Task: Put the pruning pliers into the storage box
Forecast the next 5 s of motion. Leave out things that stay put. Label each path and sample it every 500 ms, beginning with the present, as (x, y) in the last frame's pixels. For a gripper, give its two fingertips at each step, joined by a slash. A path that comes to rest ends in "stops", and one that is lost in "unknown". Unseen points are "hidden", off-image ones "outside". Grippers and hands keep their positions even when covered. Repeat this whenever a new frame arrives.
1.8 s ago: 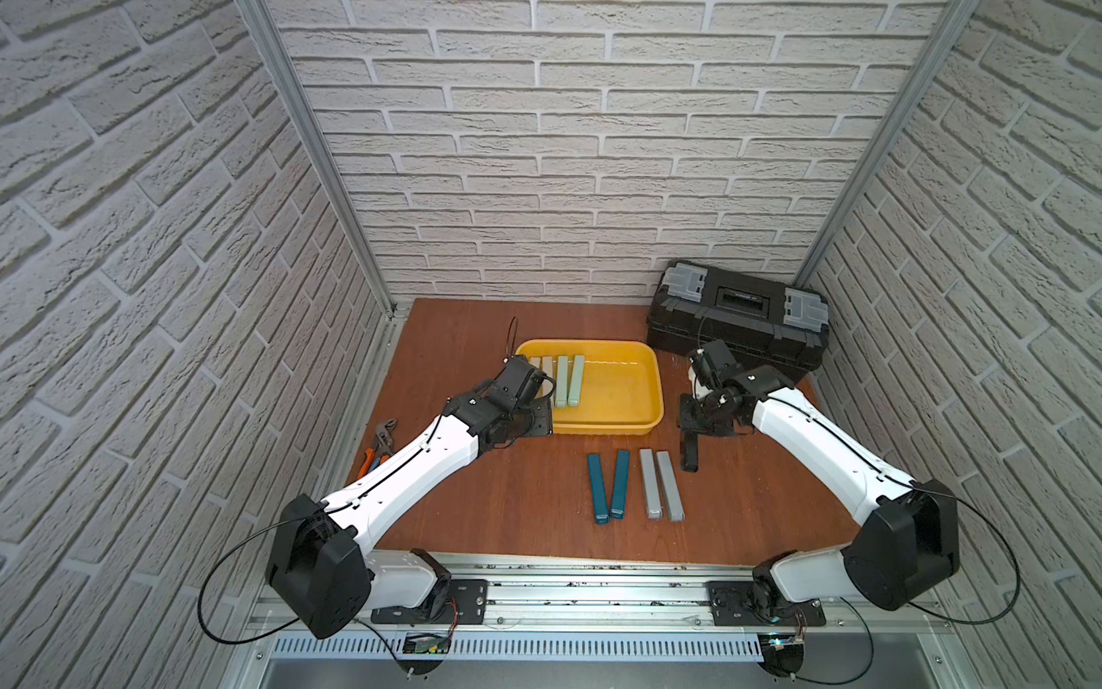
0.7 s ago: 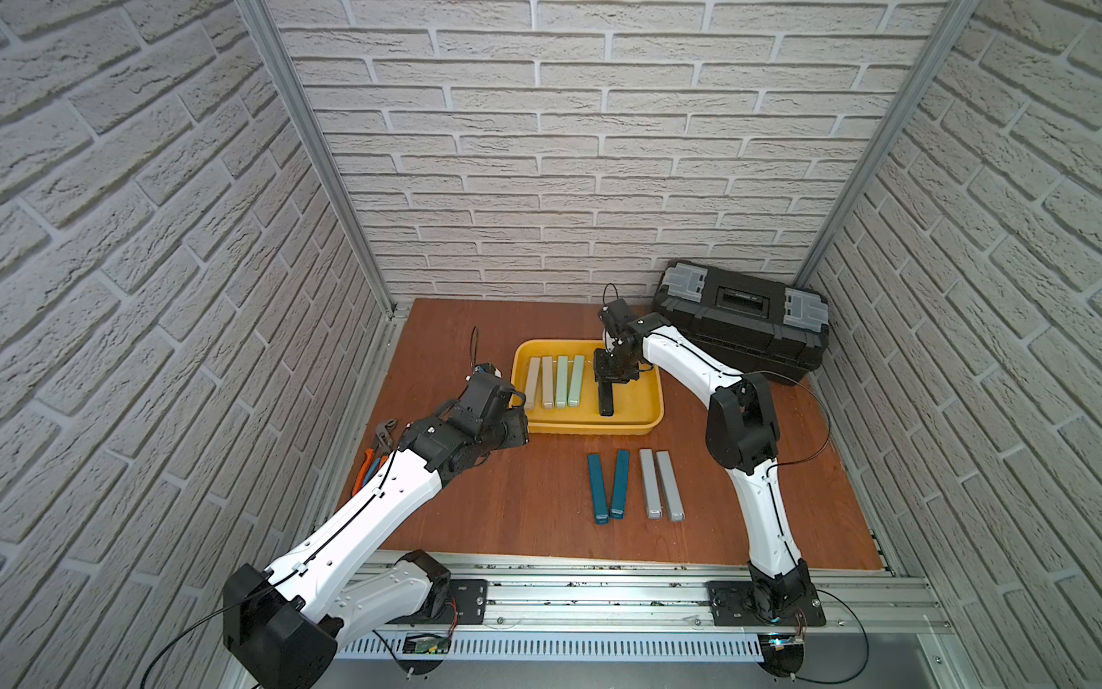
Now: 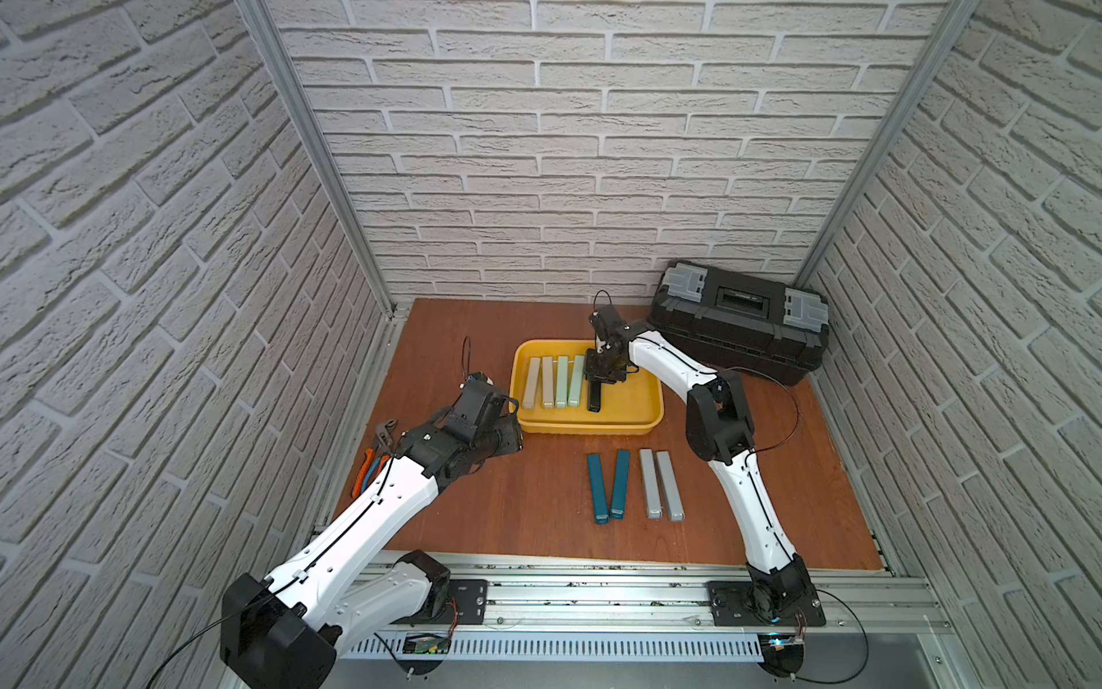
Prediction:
gray bar-shaped case: (670, 486) (670, 486) (670, 486) (670, 486) (670, 486) (670, 486) (671, 486) (672, 486) (669, 474) (640, 409) (611, 387)
robot's left gripper: (492, 435)/(520, 429) (491, 438)/(518, 432) (492, 439)/(519, 431) (501, 433)/(528, 427) (519, 422)/(545, 417) (522, 425)/(548, 420) (522, 425)/(548, 421) (522, 425)/(548, 420) (522, 425)/(548, 420) (520, 428)/(546, 423) (510, 430)/(536, 424)
robot's right gripper: (588, 377)/(597, 379) (581, 375)/(590, 377) (579, 366)/(594, 369) (612, 352)/(630, 352) (667, 458)/(689, 456) (662, 481)/(682, 480) (663, 481)/(681, 481) (661, 479)/(677, 479) (662, 477)/(674, 476) (633, 388)/(645, 386) (599, 374)/(610, 373)

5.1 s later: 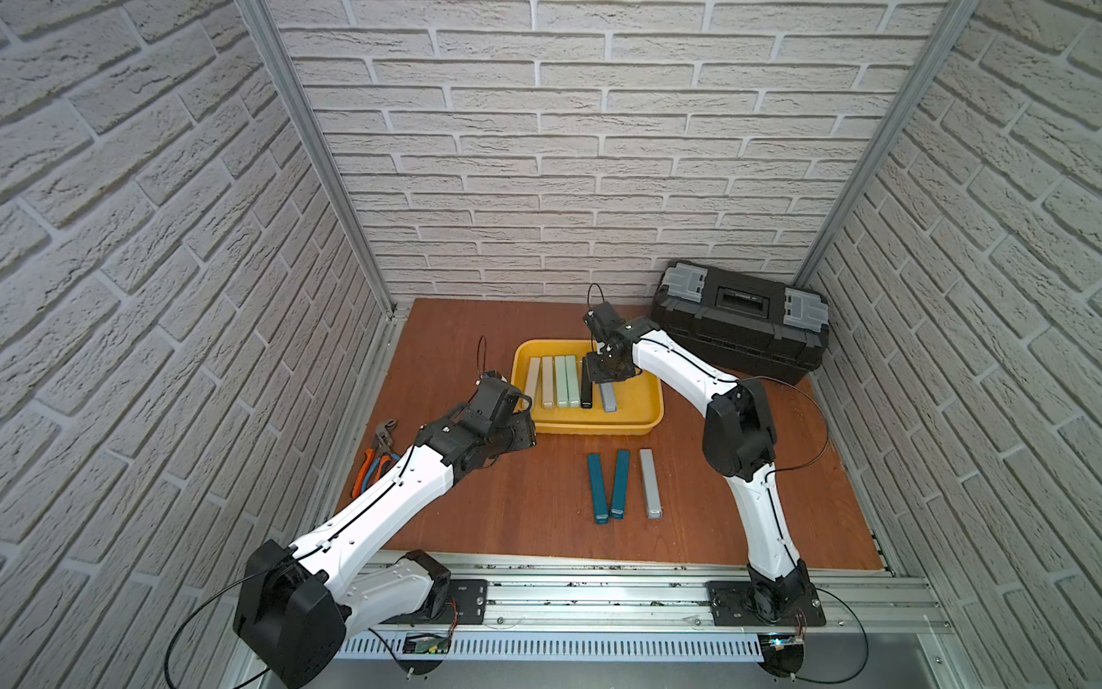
gray bar-shaped case: (651, 484) (651, 484) (651, 484) (651, 484) (651, 484) (651, 484) (651, 484) (651, 484) (651, 484) (653, 485) (645, 461)
robot's right gripper: (599, 376)/(609, 375) (601, 382)/(611, 382) (591, 376)/(601, 377) (590, 375)/(601, 376) (592, 365)/(606, 365) (634, 379)/(652, 378) (655, 469)/(677, 467) (637, 485)/(661, 482) (639, 483)/(659, 482) (640, 482)/(651, 481) (637, 457)/(648, 455)

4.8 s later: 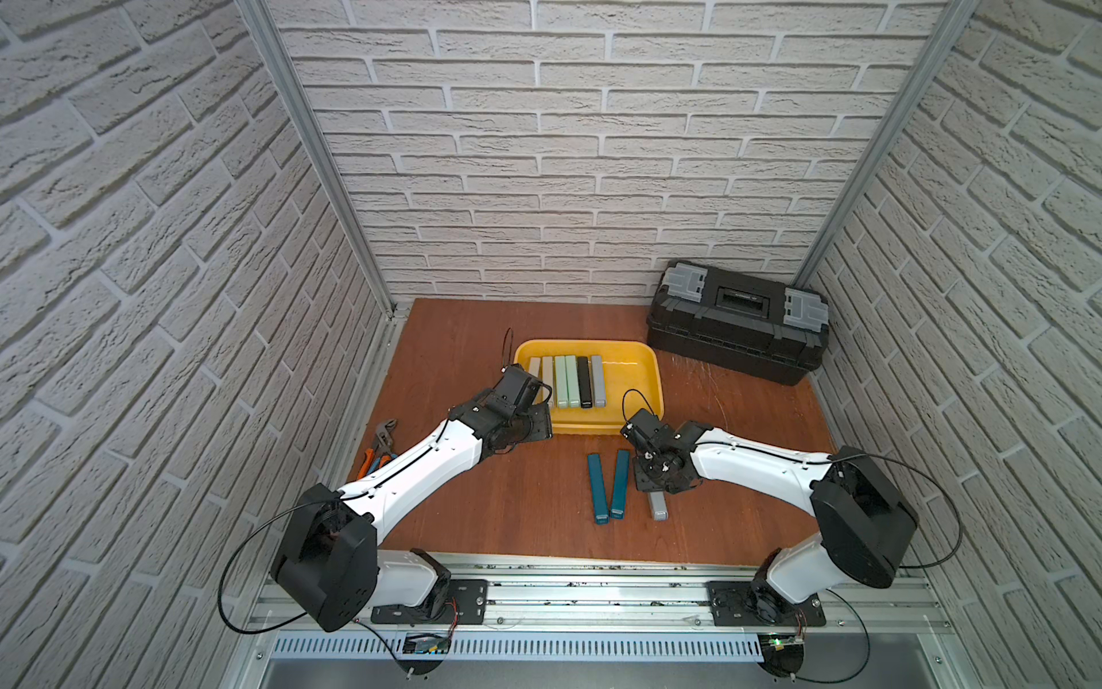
gray bar-shaped case: (654, 486) (634, 433) (618, 391) stops
robot's right gripper: (644, 482)/(656, 481) (618, 406)/(629, 405) (609, 390)/(619, 389) (607, 387)/(617, 387) (606, 383)/(616, 383) (605, 380)/(620, 381) (621, 349)/(638, 351) (659, 392)/(678, 391) (662, 462)/(686, 464) (626, 474)/(650, 476) (611, 473)/(634, 475)

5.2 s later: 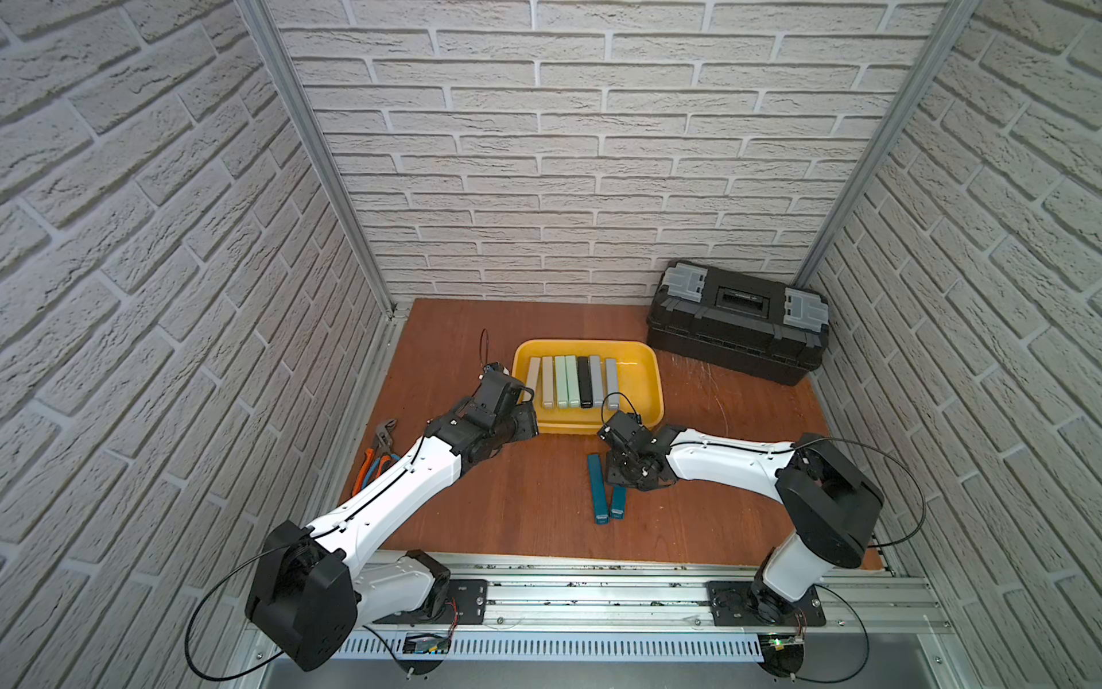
teal bar-shaped case: (620, 484) (621, 484) (617, 457) (619, 392) (624, 379) stops
robot's right gripper: (608, 476)/(631, 478) (611, 475)/(622, 476) (612, 455)/(623, 455) (611, 372)/(622, 371) (618, 371)/(628, 370) (622, 372)/(632, 371) (622, 371)/(632, 371) (614, 372)/(623, 372) (616, 373)/(626, 374) (619, 351)/(635, 352) (616, 387)/(638, 384)

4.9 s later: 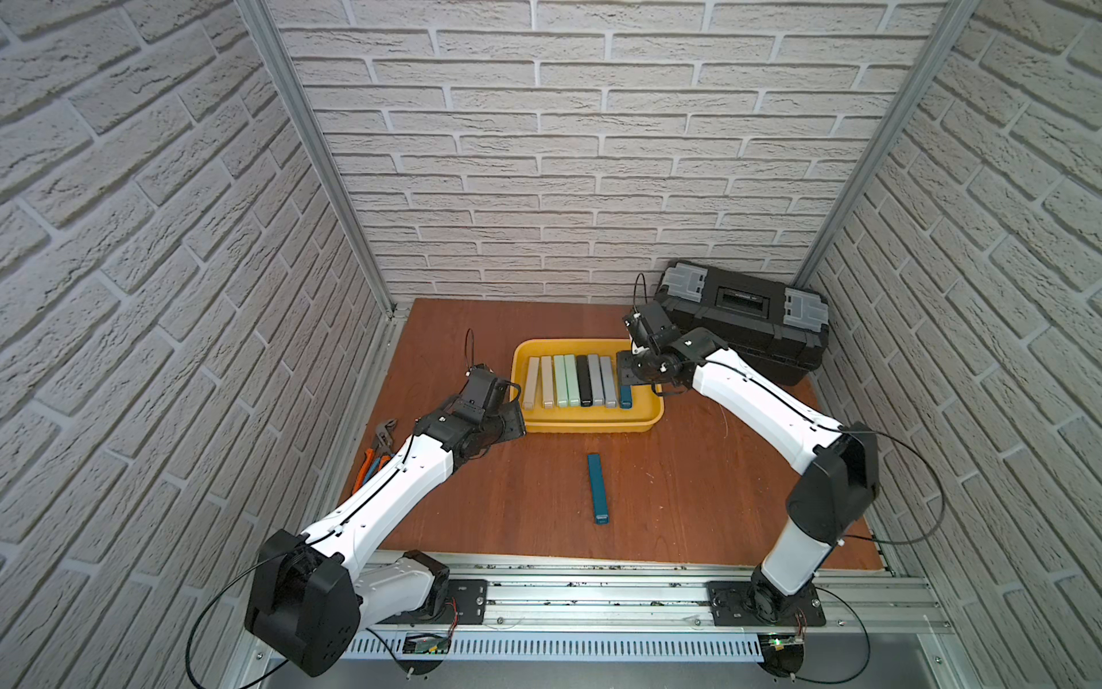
teal bar-shaped case: (598, 487) (598, 487) (598, 487) (598, 487) (598, 487) (600, 466) (620, 399) (628, 375) (637, 368) stops
robot's right gripper: (618, 371)/(639, 370) (618, 455)/(641, 449) (583, 493)/(606, 488) (586, 492)/(607, 487) (591, 493)/(603, 490) (594, 487)/(606, 484) (614, 395)/(626, 394) (623, 367)/(633, 366) (634, 364)/(645, 363) stops

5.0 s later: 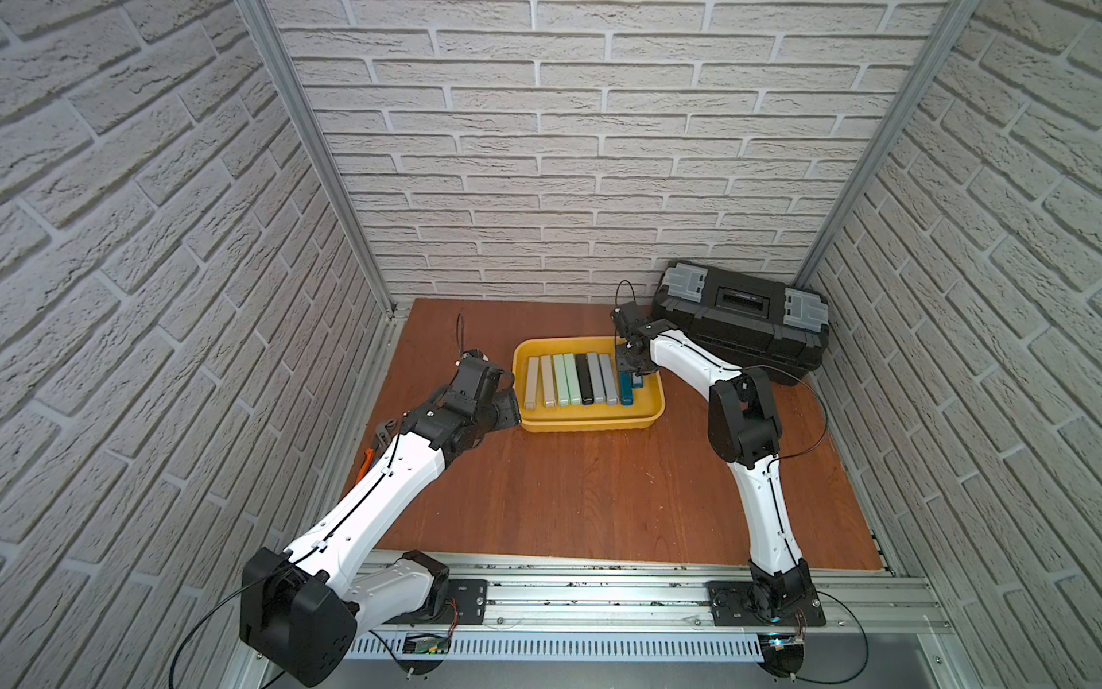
robot's right gripper: (632, 363)/(642, 363) (630, 363)/(640, 362) (631, 367)/(641, 367) (635, 370)/(644, 369) (635, 370)/(645, 368) (631, 370)/(640, 369) (632, 369)/(643, 368) (633, 362)/(648, 361) (639, 348)/(647, 347) (642, 342)/(643, 342) (635, 352)/(637, 352)

